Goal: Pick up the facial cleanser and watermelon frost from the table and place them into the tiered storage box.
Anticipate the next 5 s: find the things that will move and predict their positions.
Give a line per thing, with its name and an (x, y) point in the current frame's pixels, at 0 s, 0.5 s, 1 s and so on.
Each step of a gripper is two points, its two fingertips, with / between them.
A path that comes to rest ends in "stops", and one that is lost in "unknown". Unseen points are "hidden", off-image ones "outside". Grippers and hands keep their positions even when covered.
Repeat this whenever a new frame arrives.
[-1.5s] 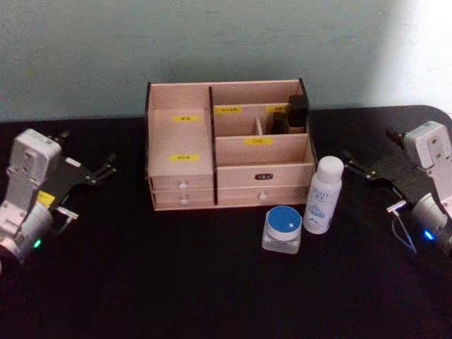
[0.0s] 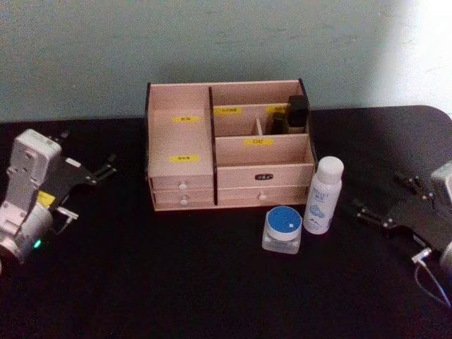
white spray bottle: (323, 196) (323, 196) (323, 196) (323, 196) (323, 196) (322, 196) (325, 192) (332, 165) (314, 130) (280, 100) (257, 85)
robot's right gripper: (358, 200)/(397, 174) (335, 221)/(370, 196) (313, 209)/(347, 186) (305, 199)/(339, 177) (304, 197)/(338, 175) (310, 192)/(330, 179) (312, 190)/(332, 177) (323, 161)/(345, 147) (305, 127)/(326, 112) (268, 95)/(288, 81) (245, 78)/(264, 66)

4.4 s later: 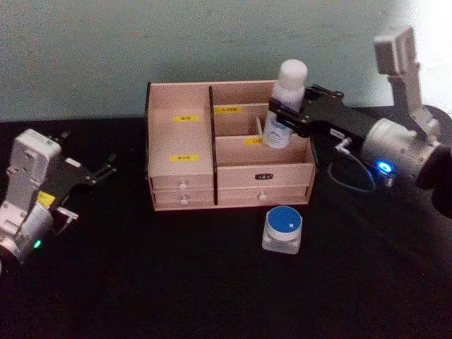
white spray bottle: (285, 104) (260, 86) (248, 85) (243, 93) (242, 105) (242, 114) (242, 117) stops
robot's right gripper: (273, 99)/(293, 85) (248, 80)/(267, 67) (235, 80)/(254, 68) (232, 89)/(250, 77) (231, 100)/(249, 89) (231, 110)/(249, 98) (231, 114)/(249, 102) (230, 115)/(251, 102) (226, 119)/(256, 99) (226, 113)/(256, 93) (239, 110)/(270, 87)

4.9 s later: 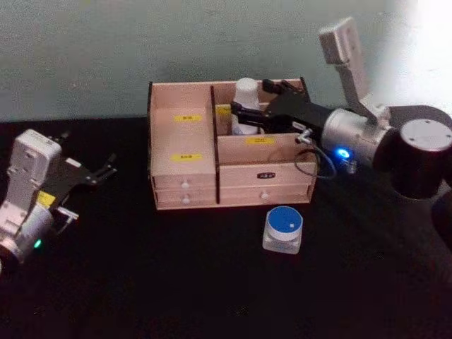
clear jar with blue lid: (282, 230) (282, 230) (282, 230) (282, 230) (282, 230) (282, 230) (282, 230) (282, 230) (282, 230) (281, 230) (275, 202)
robot's right gripper: (234, 104)/(265, 82) (262, 162)/(291, 134) (277, 214)/(303, 183) (277, 224)/(301, 192) (275, 233)/(299, 201) (272, 237)/(296, 205) (271, 237)/(295, 205) (271, 236)/(295, 205) (274, 231)/(291, 208) (274, 231)/(290, 208) (268, 204)/(286, 180)

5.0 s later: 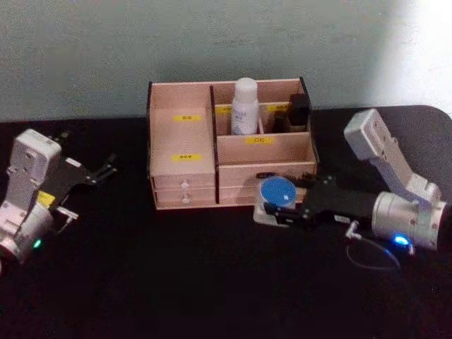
clear jar with blue lid: (275, 202) (249, 161) (215, 133) (190, 122) (182, 129) (183, 133) stops
robot's right gripper: (268, 204)/(286, 180) (241, 162)/(259, 138) (208, 134)/(227, 111) (181, 122)/(200, 101) (173, 129)/(191, 109) (174, 133)/(192, 113) (171, 136)/(195, 110) (170, 133)/(196, 105) (182, 98)/(210, 67) (253, 68)/(290, 43) (332, 99)/(373, 84)

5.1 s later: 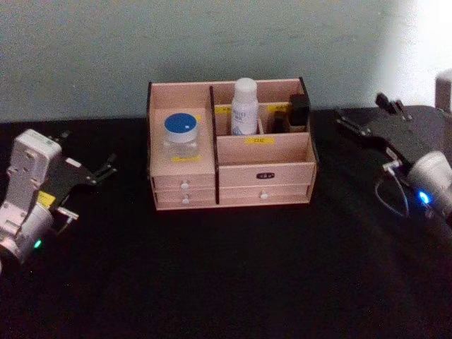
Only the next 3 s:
robot's right gripper: (338, 109)/(379, 95) (334, 141)/(372, 129) (329, 148)/(367, 136) stops

